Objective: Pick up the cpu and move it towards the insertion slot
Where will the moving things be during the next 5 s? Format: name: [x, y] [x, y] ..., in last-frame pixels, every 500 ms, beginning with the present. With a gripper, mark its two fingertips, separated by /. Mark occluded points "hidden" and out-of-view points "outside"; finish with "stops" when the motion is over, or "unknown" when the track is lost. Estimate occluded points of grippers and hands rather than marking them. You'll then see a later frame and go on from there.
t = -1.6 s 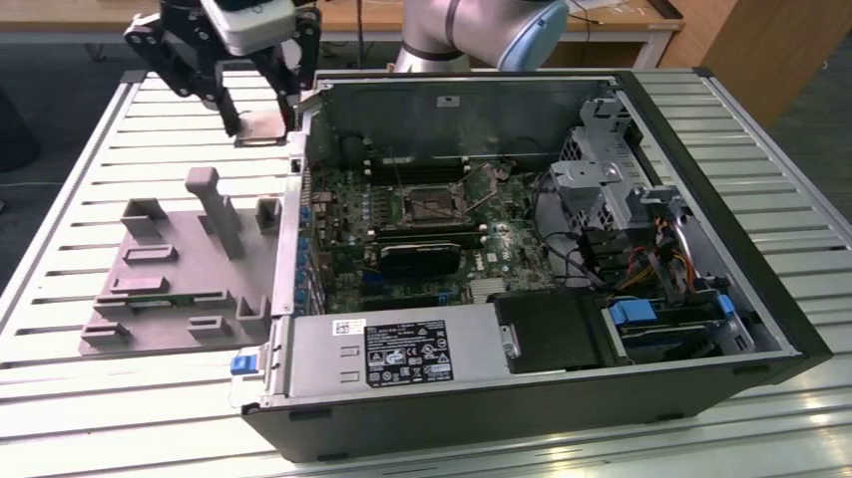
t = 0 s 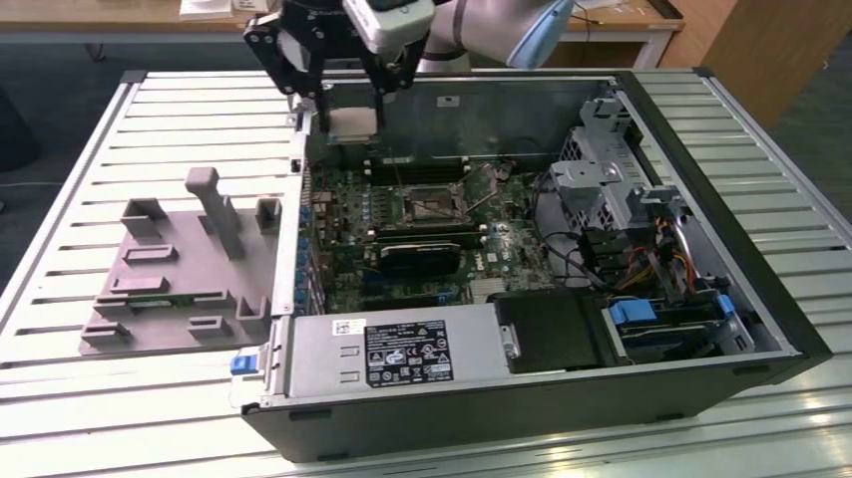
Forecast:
square silver CPU: [353, 125] [377, 124] [401, 123] [426, 122] [437, 121] [445, 119] [453, 117] [460, 115] [459, 112] [456, 108] [454, 105]
gripper: [375, 122]/[328, 125] [399, 122]/[353, 124] [422, 121]/[377, 124] [446, 121]/[401, 123] [468, 120]/[423, 123] [481, 121]/[437, 123] [484, 120]/[441, 122] [483, 115]/[441, 118] [480, 111]/[439, 113] [477, 107]/[437, 110] [474, 104]/[435, 107]

